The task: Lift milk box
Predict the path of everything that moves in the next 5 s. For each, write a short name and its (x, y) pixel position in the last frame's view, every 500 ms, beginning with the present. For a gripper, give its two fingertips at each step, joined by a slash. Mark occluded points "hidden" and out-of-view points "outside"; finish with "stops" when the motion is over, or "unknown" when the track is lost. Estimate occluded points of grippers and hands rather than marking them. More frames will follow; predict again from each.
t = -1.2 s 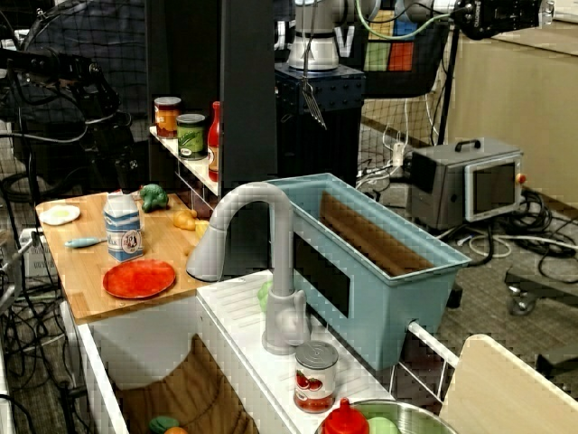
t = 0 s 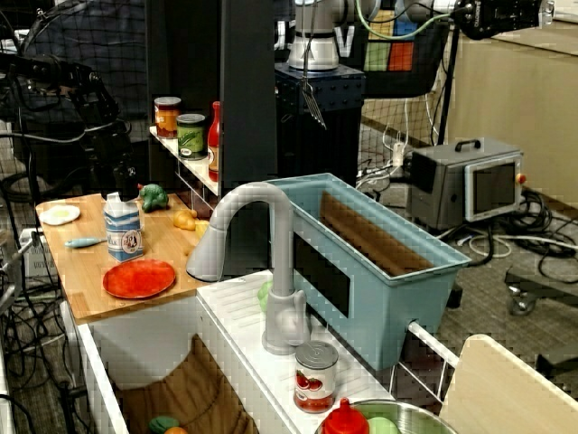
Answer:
blue and white milk carton: (124, 228) (124, 228) (124, 228) (123, 228) (123, 228) (126, 228) (129, 223) (133, 206) (140, 184) (148, 166) (154, 153)
black robot gripper: (125, 200)/(109, 191) (125, 199)/(110, 190) (125, 198)/(110, 189) (124, 197)/(113, 190) (122, 196)/(118, 192) (122, 196)/(119, 192) (123, 190)/(119, 187) (127, 172)/(123, 169) (132, 150)/(128, 146) (139, 132)/(136, 128) (146, 118)/(143, 114)

